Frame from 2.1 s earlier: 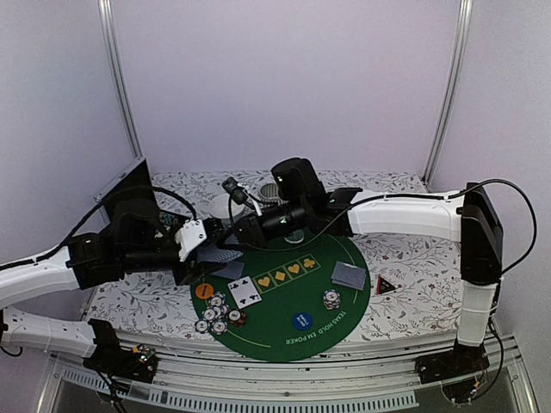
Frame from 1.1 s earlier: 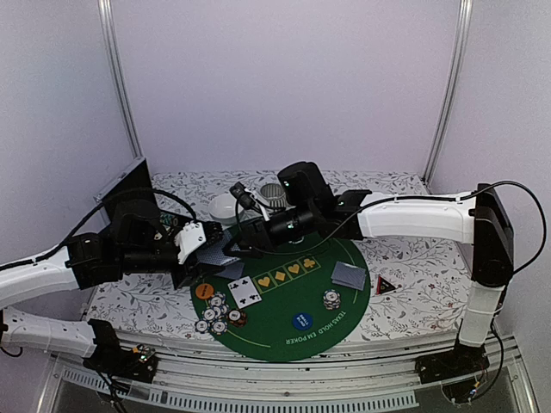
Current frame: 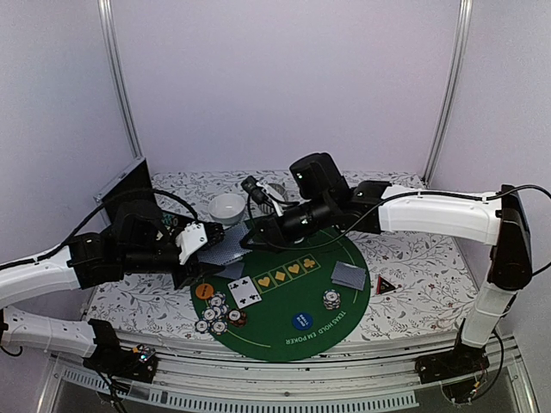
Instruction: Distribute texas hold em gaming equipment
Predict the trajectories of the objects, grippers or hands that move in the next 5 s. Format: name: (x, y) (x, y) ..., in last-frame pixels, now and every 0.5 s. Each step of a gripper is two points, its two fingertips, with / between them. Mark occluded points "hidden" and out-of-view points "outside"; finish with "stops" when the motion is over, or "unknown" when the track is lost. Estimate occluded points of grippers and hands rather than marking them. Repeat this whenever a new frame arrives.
blue-backed card deck: (220, 251) (220, 250) (208, 233) stops
blue-backed court card: (229, 243) (254, 223) hidden hidden hidden (264, 281) stops
blue-backed court card: hidden (220, 250) (208, 233) stops
robot's left gripper: (218, 250)/(223, 268) (217, 249)/(222, 266) (203, 233)/(213, 248) stops
robot's right gripper: (242, 246)/(243, 245) (266, 226)/(267, 226) (290, 225)/(290, 224) (271, 270)/(271, 269) (274, 283)/(273, 282) (273, 287)/(273, 286) (273, 292)/(272, 290) (275, 296)/(269, 281) (268, 303)/(264, 281) (280, 269)/(284, 264) (278, 289)/(279, 288)

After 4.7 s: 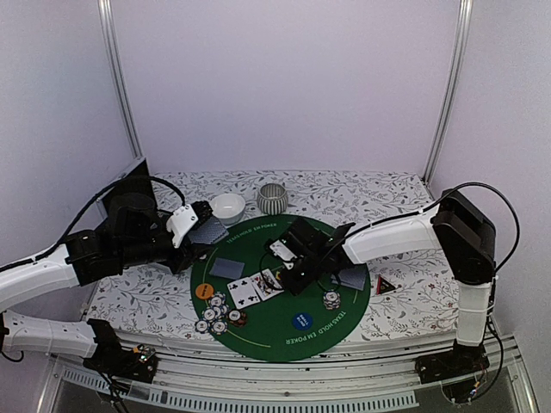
blue-backed card deck: (207, 231) (208, 232) (210, 235) (217, 246) (218, 254) (219, 258) (221, 261) (218, 262) (216, 261) (219, 260) (222, 262)
blue-backed court card: (208, 230) (209, 231) (211, 234) (218, 245) (219, 253) (220, 257) (222, 260) (219, 260) (217, 258) (221, 256) (226, 257)
robot's left gripper: (203, 231)/(212, 246) (203, 231)/(212, 246) (207, 234)/(215, 250) (218, 247)/(224, 264) (219, 251)/(224, 268) (217, 243)/(226, 273) (219, 247)/(227, 275) (219, 251)/(225, 274) (219, 251)/(224, 272) (220, 254)/(225, 273) (222, 259)/(226, 277)
robot's right gripper: (283, 285)/(285, 283) (276, 289)/(278, 288) (266, 272)/(278, 263) (230, 247)/(247, 232) (218, 252)/(221, 248) (218, 253)/(220, 252) (218, 255)/(219, 253) (216, 256)/(218, 254) (216, 261)/(222, 256) (229, 259)/(237, 253) (234, 263)/(241, 258)

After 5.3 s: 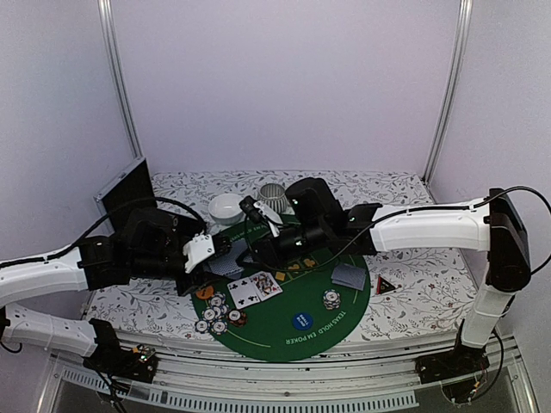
blue-backed court card: (228, 257) (239, 251) (287, 214) hidden hidden (285, 270) (285, 273) stops
robot's right gripper: (238, 263)/(243, 259) (249, 256)/(249, 256) (292, 221)/(292, 220) (307, 238)/(308, 238) (292, 264)/(292, 264) (295, 275)/(294, 272) (294, 278)/(294, 275) (294, 284)/(293, 280) (297, 288)/(291, 266) (298, 233)/(315, 200) (360, 278)/(389, 269)

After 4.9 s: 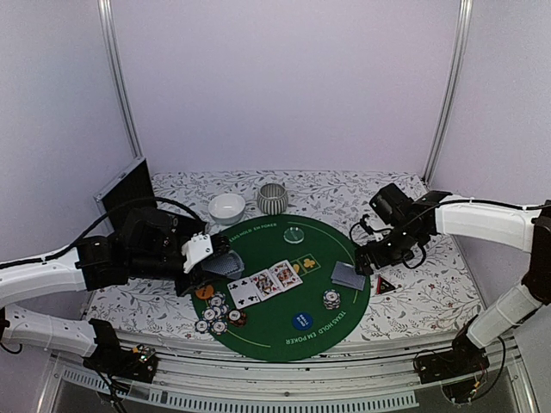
black and red triangular marker: (384, 286) (384, 286) (384, 286) (384, 286) (384, 286) (385, 274) hidden hidden hidden hidden hidden
robot's right gripper: (357, 270)/(387, 260) (362, 273)/(386, 258) (370, 297)/(390, 278) (373, 296)/(391, 278) (376, 293)/(389, 280) (379, 287)/(392, 275) (329, 268)/(339, 250) (283, 352)/(282, 329) (260, 347)/(255, 325) (277, 341)/(271, 317) (314, 291)/(321, 270)

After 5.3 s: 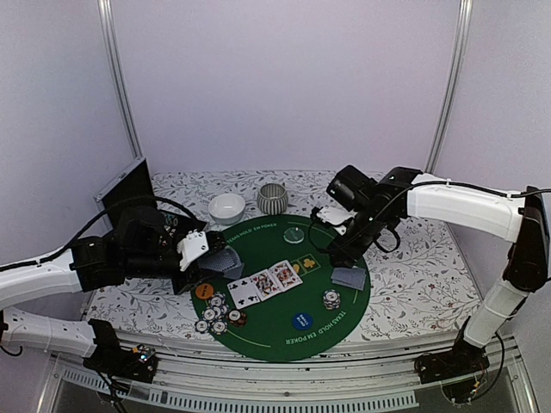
black and red triangular marker: hidden (362, 283) (360, 299) stops
robot's left gripper: (218, 259)/(222, 274) (219, 260)/(223, 275) (220, 262)/(224, 277) (221, 263)/(224, 278) (222, 265)/(225, 279) (222, 265)/(226, 280) (222, 265)/(226, 280) (222, 258)/(228, 285) stops
robot's right gripper: (332, 265)/(345, 250) (344, 285)/(360, 274) (348, 304)/(366, 296) (343, 274)/(375, 261) (270, 237)/(289, 223) (221, 268)/(234, 250) (218, 270)/(222, 264) (218, 271)/(219, 269) (218, 270)/(219, 268) (218, 272)/(221, 267) (219, 278)/(224, 271)

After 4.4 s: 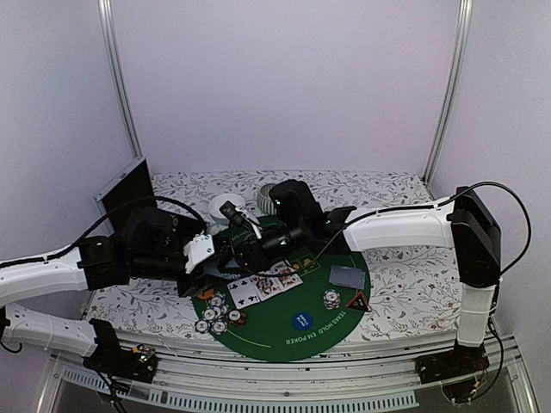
robot's left gripper: (224, 262)/(228, 281) (224, 266)/(228, 284) (223, 268)/(227, 286) (223, 259)/(229, 292) (216, 245)/(228, 284) (213, 241)/(225, 282) (219, 251)/(228, 292) (222, 259)/(228, 282) (223, 263)/(227, 285) (225, 268)/(228, 288) (225, 271)/(227, 290)
robot's right gripper: (218, 271)/(221, 267) (218, 277)/(223, 269) (222, 278)/(225, 274) (222, 275)/(224, 274) (222, 274)/(224, 273) (222, 274)/(223, 274) (222, 273)/(223, 274) (223, 273)/(225, 273) (221, 275)/(225, 275) (224, 279)/(231, 278) (223, 276)/(233, 273)

